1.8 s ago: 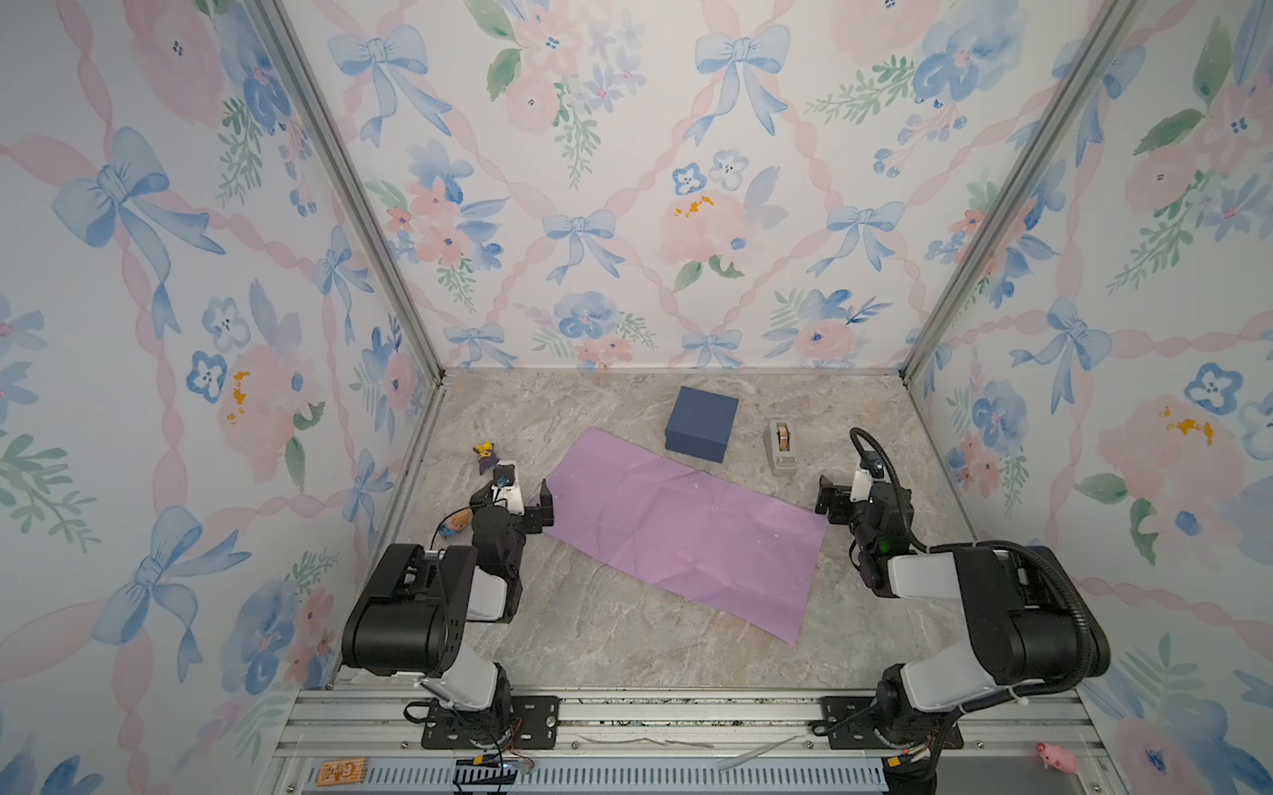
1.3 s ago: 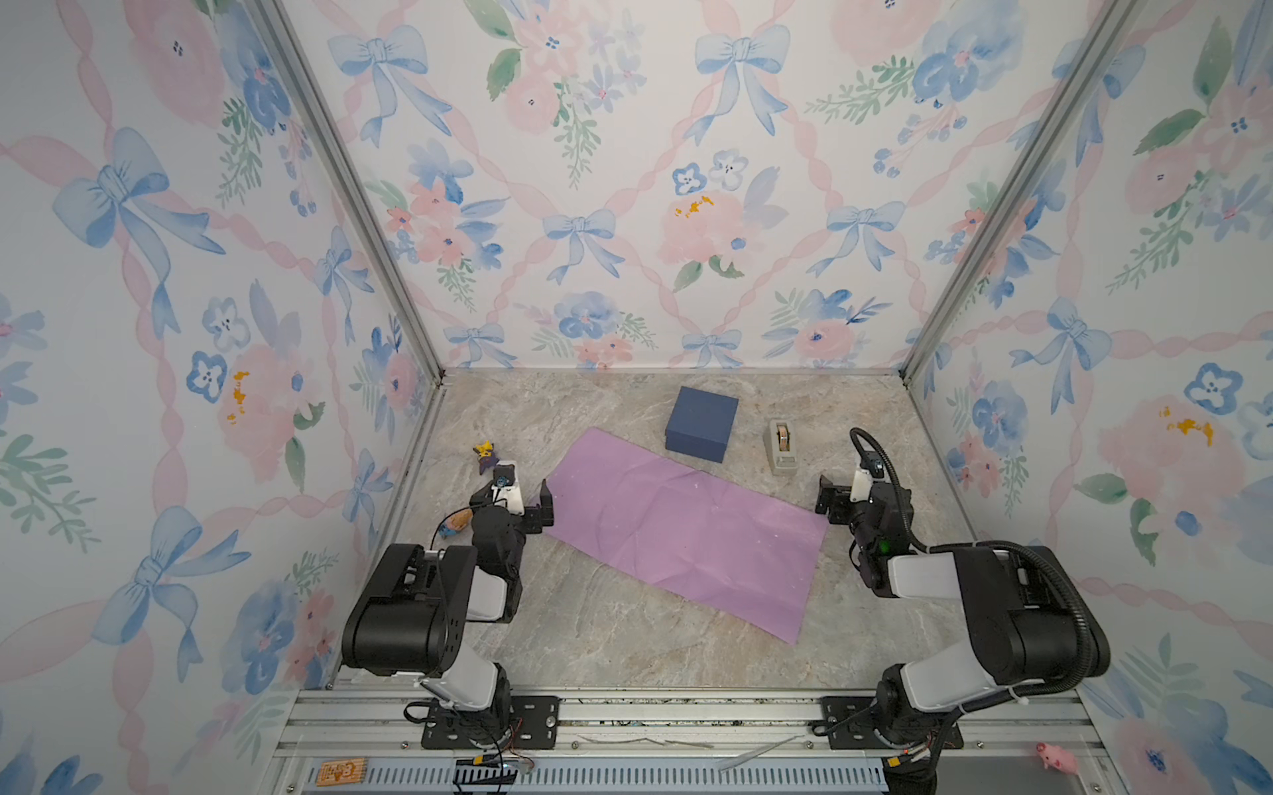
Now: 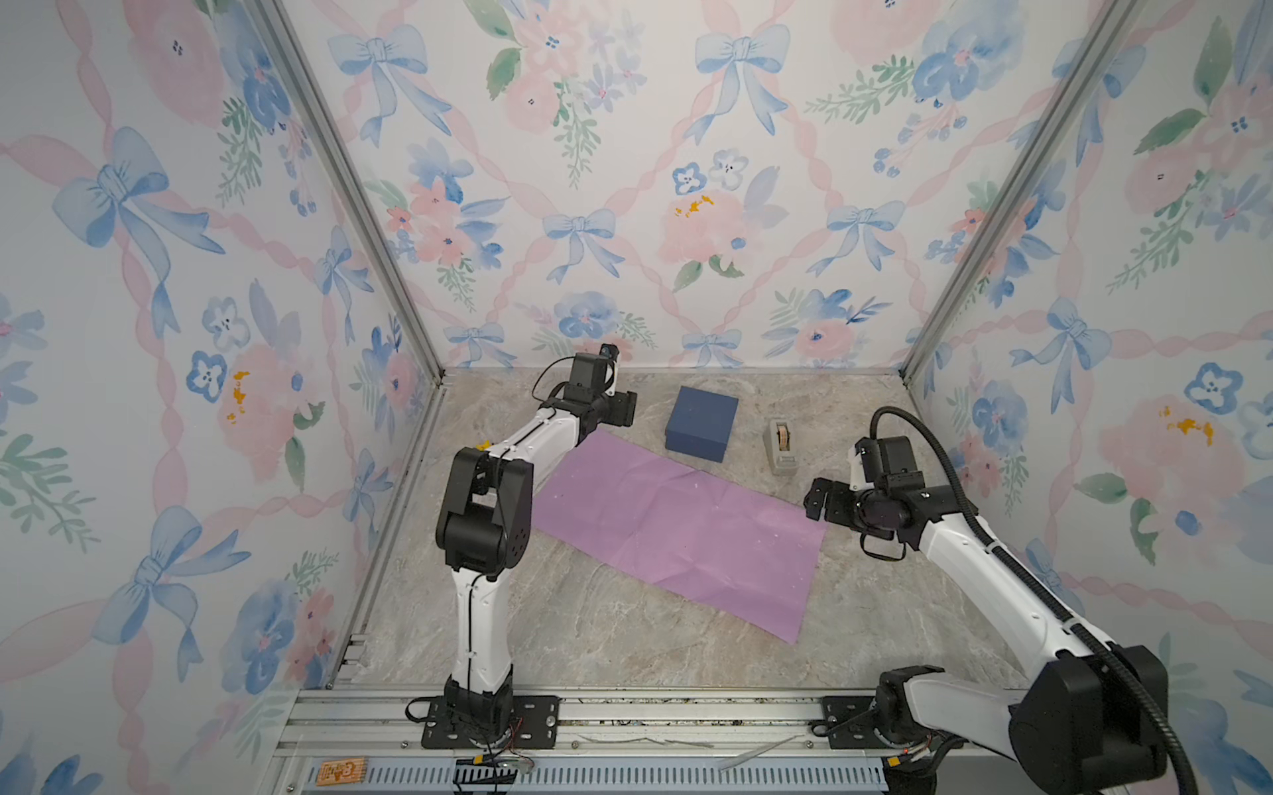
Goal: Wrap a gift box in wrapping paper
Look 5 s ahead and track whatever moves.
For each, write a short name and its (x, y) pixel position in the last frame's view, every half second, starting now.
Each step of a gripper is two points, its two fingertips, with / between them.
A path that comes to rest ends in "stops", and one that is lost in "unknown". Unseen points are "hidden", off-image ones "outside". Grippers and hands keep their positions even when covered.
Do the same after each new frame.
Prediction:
robot's left gripper: (599, 395)/(633, 402) (625, 405)/(656, 410) (610, 423)/(640, 427) (589, 451)/(619, 455) (572, 467)/(604, 470) (628, 395)/(655, 394) (662, 413)/(684, 409) (678, 438)/(700, 436) (676, 427)/(695, 421) (681, 430)/(695, 426) (678, 439)/(694, 435)
robot's right gripper: (806, 501)/(855, 515) (799, 541)/(845, 563) (789, 549)/(832, 574) (778, 534)/(817, 558) (782, 527)/(822, 547) (748, 445)/(780, 461) (713, 428)/(740, 445) (720, 429)/(747, 446) (720, 419)/(744, 433) (721, 425)/(735, 433) (720, 434)/(734, 443)

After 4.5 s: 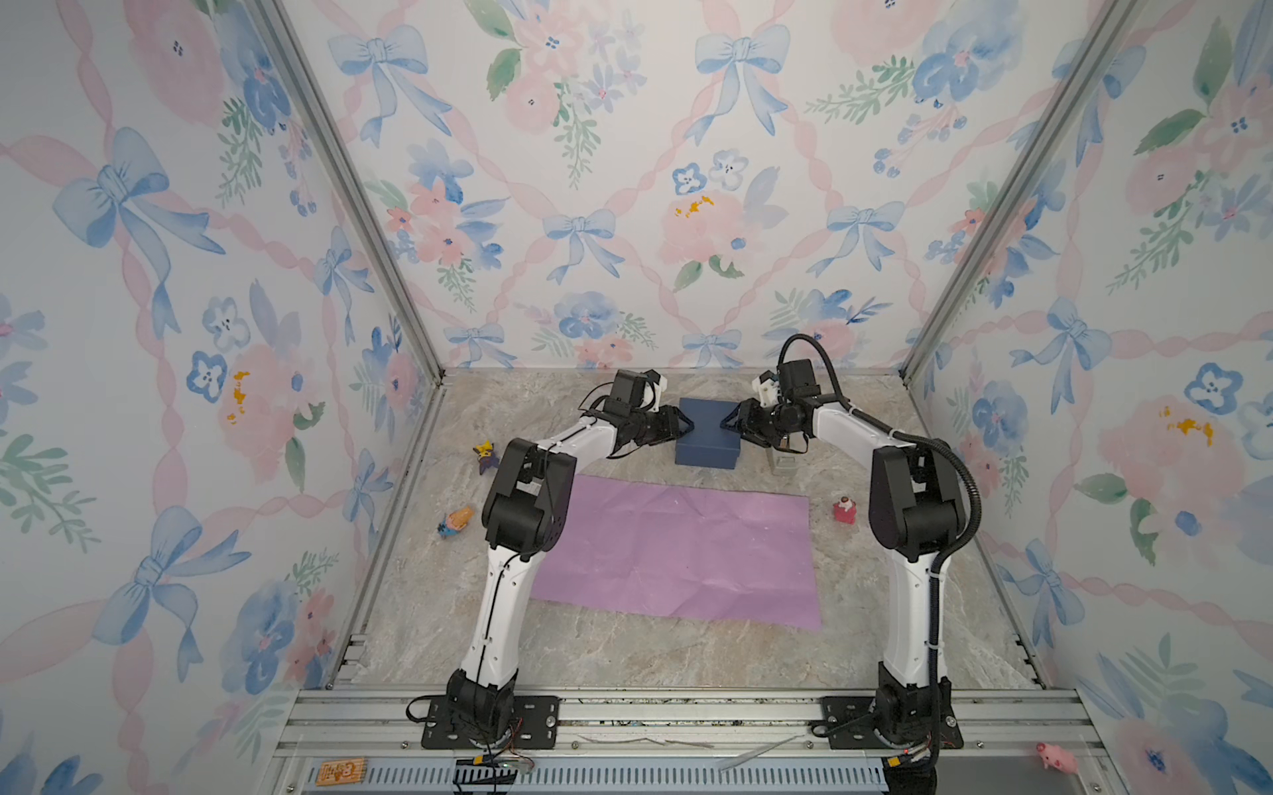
dark blue gift box: (708, 433) (705, 441) (695, 466) (678, 503) (670, 525) (670, 534) (670, 538) (669, 537) (665, 529) stops
robot's left gripper: (681, 430)/(695, 426) (678, 439)/(694, 435) (666, 459)/(683, 455) (647, 499)/(666, 495) (635, 522)/(653, 517) (636, 531)/(654, 526) (636, 537)/(654, 532) (635, 534)/(652, 529) (631, 527)/(648, 521) (618, 509)/(644, 501) (663, 492)/(683, 493)
robot's right gripper: (720, 425)/(735, 433) (719, 434)/(734, 443) (709, 455)/(726, 462) (691, 507)/(711, 513) (681, 526)/(701, 531) (684, 530)/(704, 536) (686, 537)/(707, 544) (685, 535)/(705, 542) (683, 522)/(701, 528) (693, 502)/(725, 510) (795, 507)/(823, 524)

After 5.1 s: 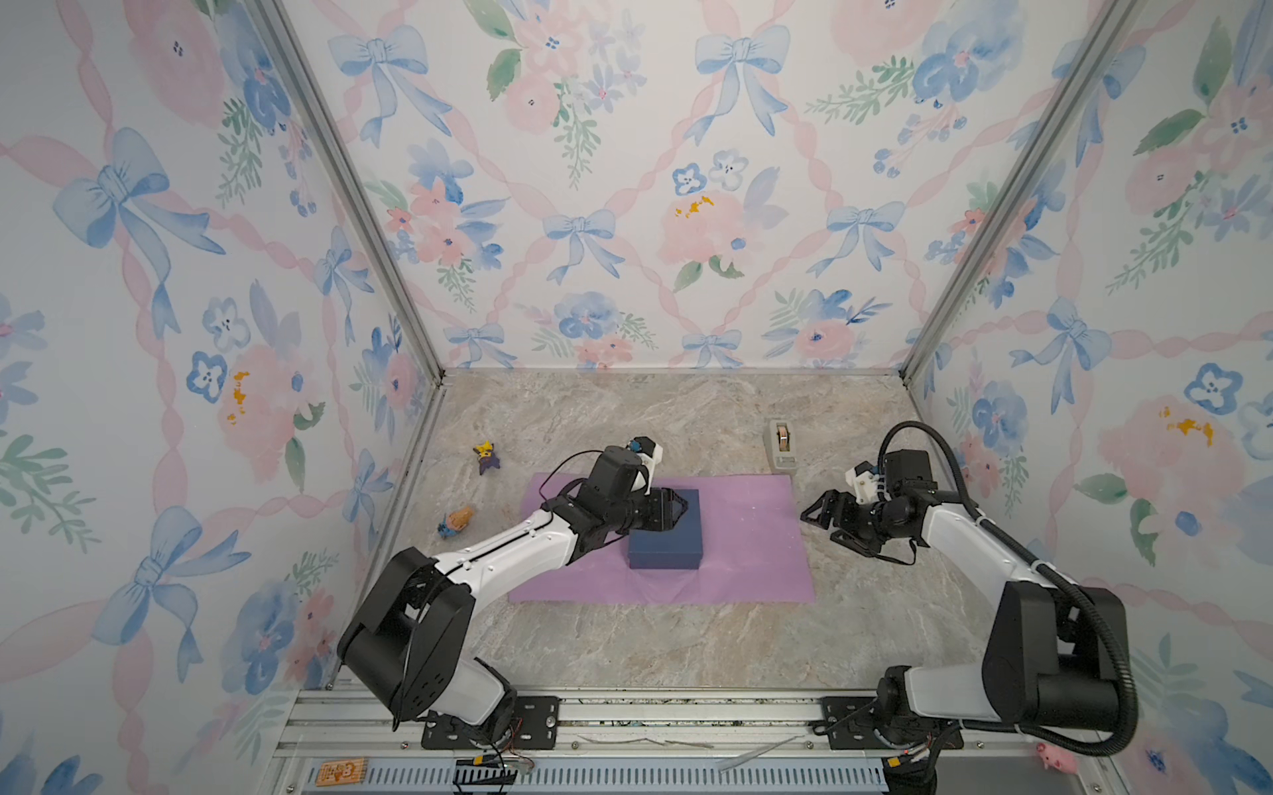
purple and pink wrapping paper: (662, 541) (662, 539) (662, 537) (660, 535) (657, 533) (639, 534) (635, 535) (634, 535) (636, 535) stops
robot's left gripper: (667, 503)/(686, 505) (664, 517)/(682, 518) (664, 515)/(682, 516) (663, 513)/(680, 514) (662, 512)/(679, 513) (661, 511)/(679, 512) (679, 501)/(700, 511) (702, 529)/(718, 554) (727, 553)/(729, 555) (741, 556)/(753, 579) (727, 552)/(745, 583)
robot's right gripper: (801, 517)/(829, 536) (783, 540)/(809, 559) (761, 508)/(778, 526) (773, 522)/(784, 530) (780, 513)/(783, 515) (750, 510)/(751, 510) (745, 502)/(745, 502) (745, 505)/(745, 505) (739, 506)/(752, 510) (746, 516)/(756, 520) (755, 514)/(759, 515)

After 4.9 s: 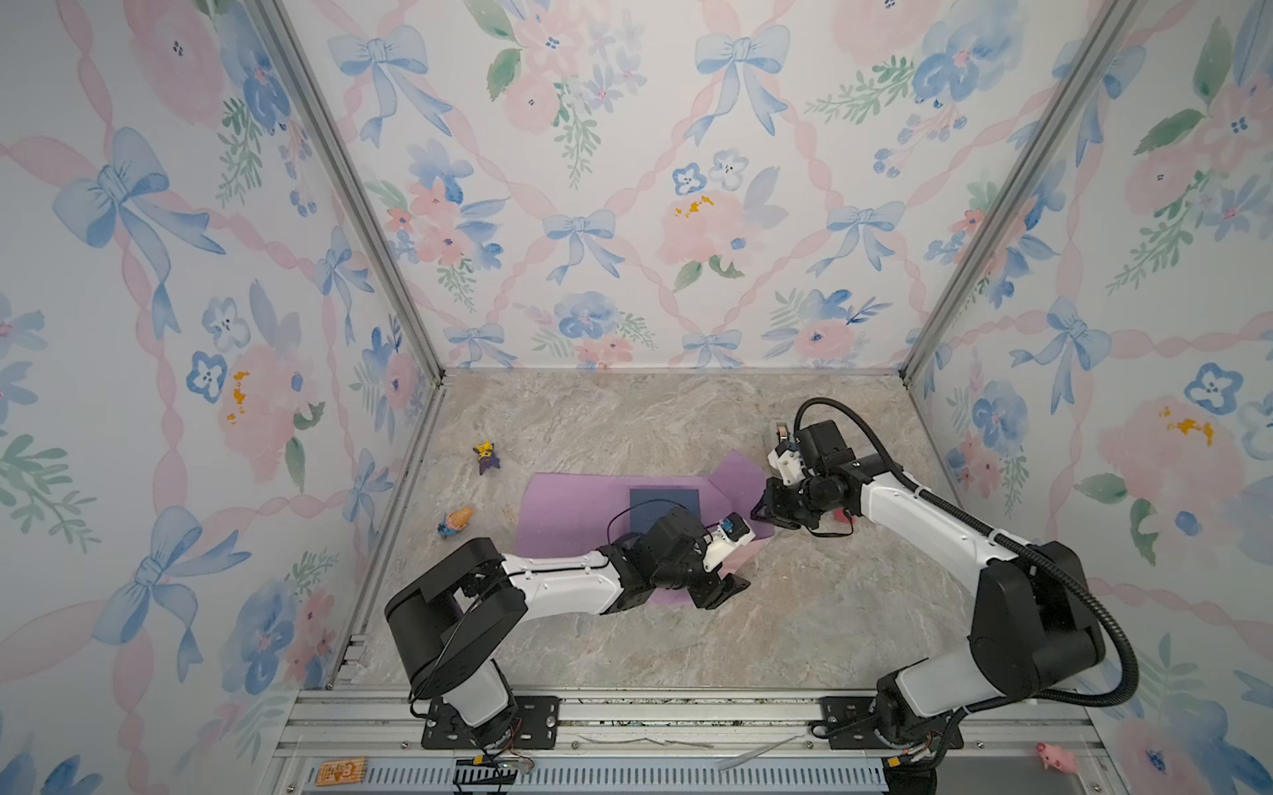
robot's left gripper: (731, 555)/(748, 584) (737, 554)/(751, 583) (743, 596)/(753, 627) (737, 600)/(750, 632) (750, 566)/(764, 603) (738, 571)/(750, 606) (735, 550)/(746, 586) (736, 589)/(744, 624) (744, 594)/(753, 628) (725, 561)/(741, 596) (633, 509)/(665, 520)
robot's right gripper: (752, 515)/(758, 517) (754, 512)/(759, 514) (752, 515)/(757, 517) (754, 520)/(759, 522) (757, 523)/(761, 525) (758, 526)/(761, 528) (758, 525)/(760, 526) (756, 524)/(758, 525) (750, 522)/(751, 522) (729, 520)/(729, 520) (701, 514)/(702, 514)

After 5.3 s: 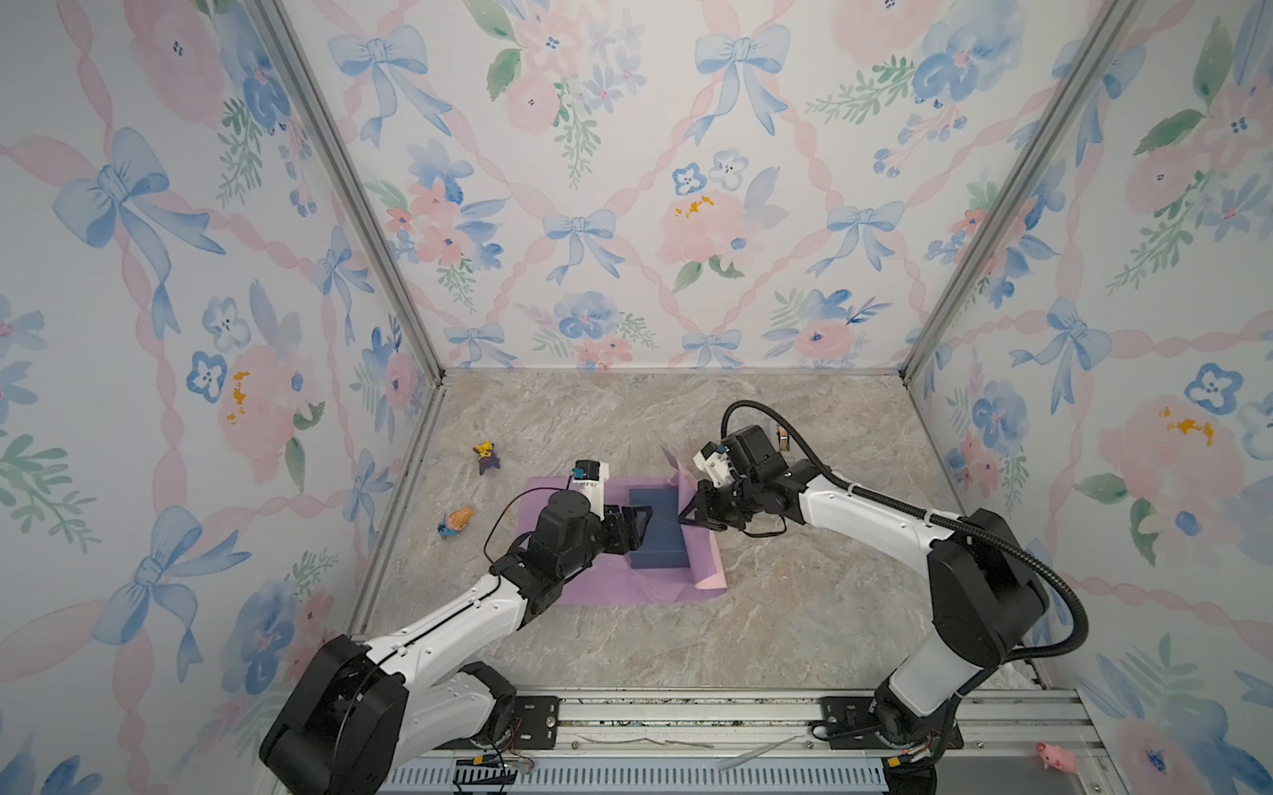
robot's left gripper: (619, 508)/(650, 509) (614, 496)/(641, 491) (622, 502)/(644, 496) (629, 517)/(641, 514) (629, 520)/(648, 515) (635, 525)/(651, 522) (650, 529)/(662, 527) (644, 525)/(667, 520) (652, 527)/(665, 524) (638, 531)/(657, 524) (538, 559)/(560, 538)
robot's right gripper: (679, 520)/(680, 520) (650, 515)/(668, 522) (646, 514)/(663, 522) (685, 505)/(712, 510) (680, 529)/(709, 529) (677, 535)/(707, 530) (708, 517)/(739, 522) (693, 529)/(724, 528) (703, 520)/(734, 523) (690, 532)/(718, 539) (688, 531)/(716, 534)

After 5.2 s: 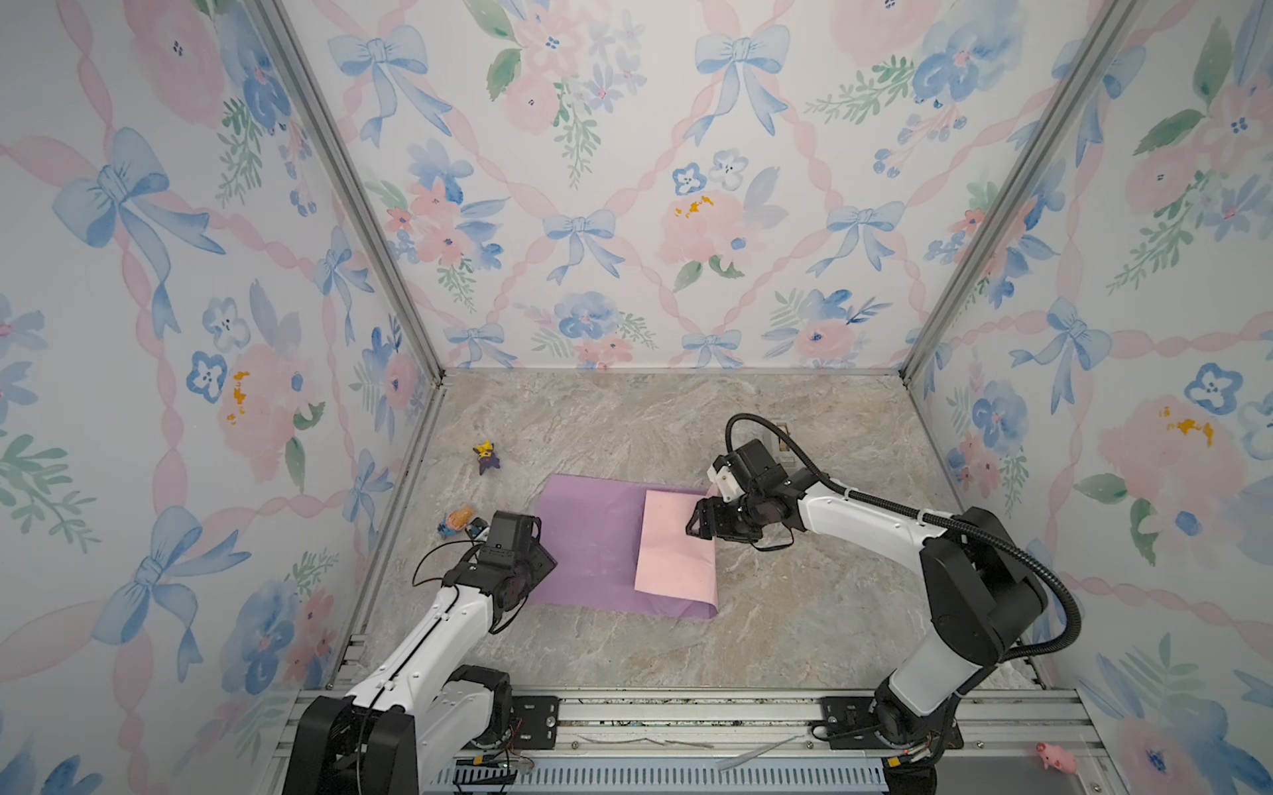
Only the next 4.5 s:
purple and pink wrapping paper: (623, 547) (624, 547) (625, 547) (623, 543) (623, 543) (625, 545) (644, 542) (661, 539) stops
robot's left gripper: (518, 582)/(543, 557) (527, 571)/(550, 545) (552, 549)/(568, 534) (549, 553)/(561, 542) (542, 563)/(558, 551) (542, 550)/(547, 546) (585, 534)/(586, 534) (648, 538)/(649, 539) (669, 542)/(669, 543) (673, 551)/(678, 554)

